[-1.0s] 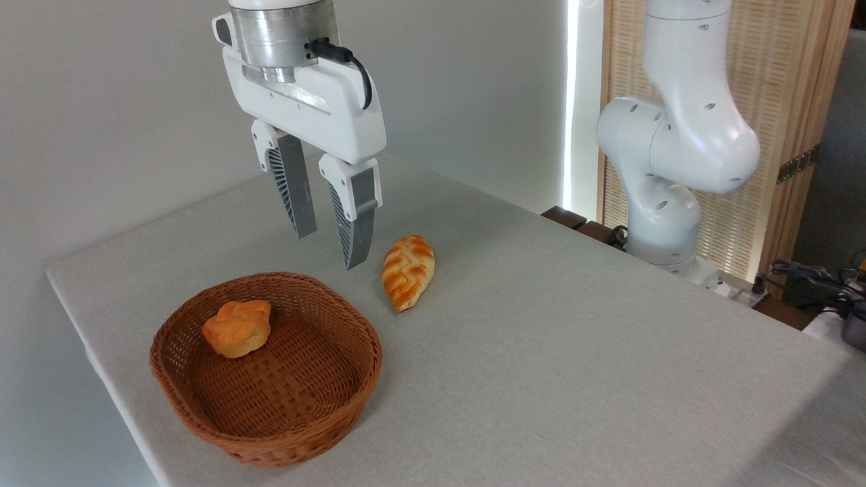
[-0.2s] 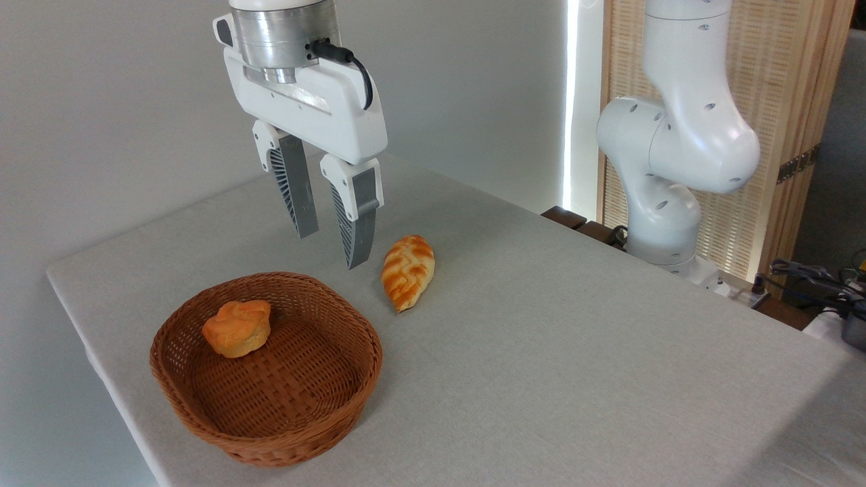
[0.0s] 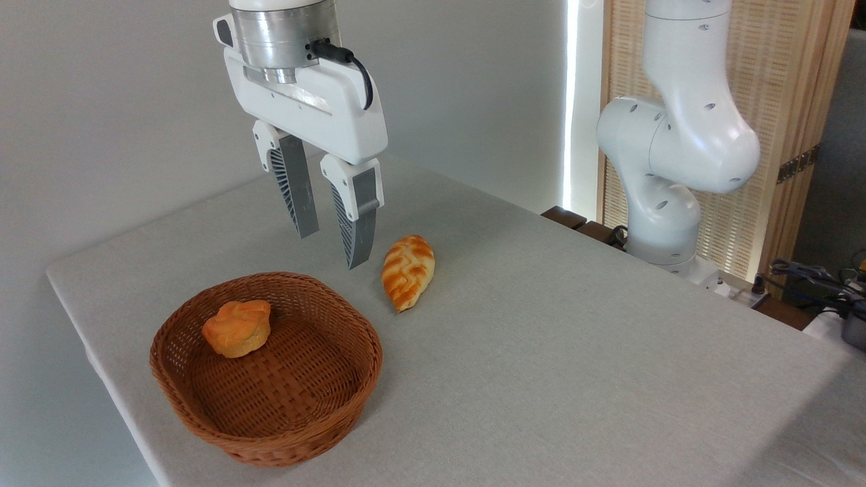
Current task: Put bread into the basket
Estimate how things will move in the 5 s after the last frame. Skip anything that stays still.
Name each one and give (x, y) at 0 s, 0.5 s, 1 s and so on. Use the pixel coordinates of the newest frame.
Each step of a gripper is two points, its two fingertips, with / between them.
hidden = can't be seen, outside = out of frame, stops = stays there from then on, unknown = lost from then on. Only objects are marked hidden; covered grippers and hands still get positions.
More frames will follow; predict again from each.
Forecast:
long braided bread loaf: (409, 271) (409, 271) (409, 271) (409, 271) (407, 269) (404, 267) (400, 265) (367, 247) (311, 283) (271, 333) (258, 372)
white gripper with gray fingers: (310, 234)/(359, 265) (314, 233)/(362, 263) (330, 237)/(381, 261) (357, 234)/(407, 248) (370, 244)/(418, 256) (379, 259)/(425, 269) (387, 264)/(420, 272) (359, 243)/(383, 253) (313, 280)/(326, 295) (278, 329)/(285, 348) (259, 341)/(269, 371)

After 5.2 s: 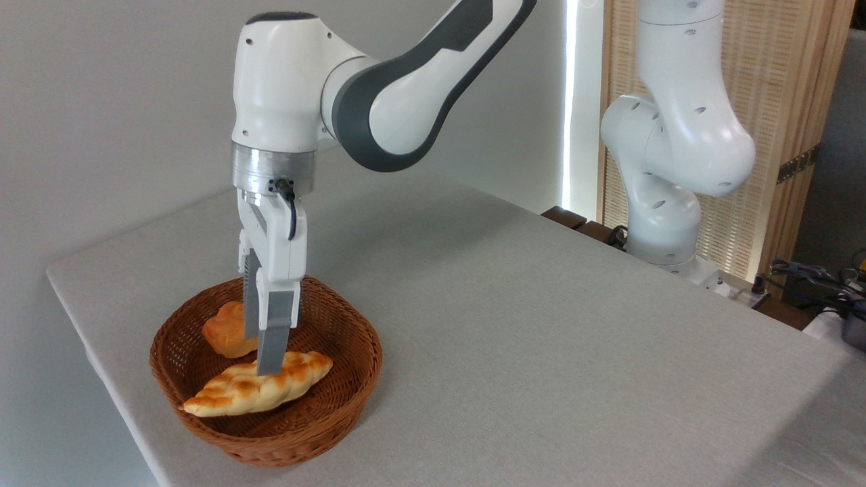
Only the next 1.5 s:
white gripper with gray fingers: (254, 337)/(268, 373) (279, 248)/(317, 278) (305, 186)/(353, 215) (309, 191)/(359, 219)

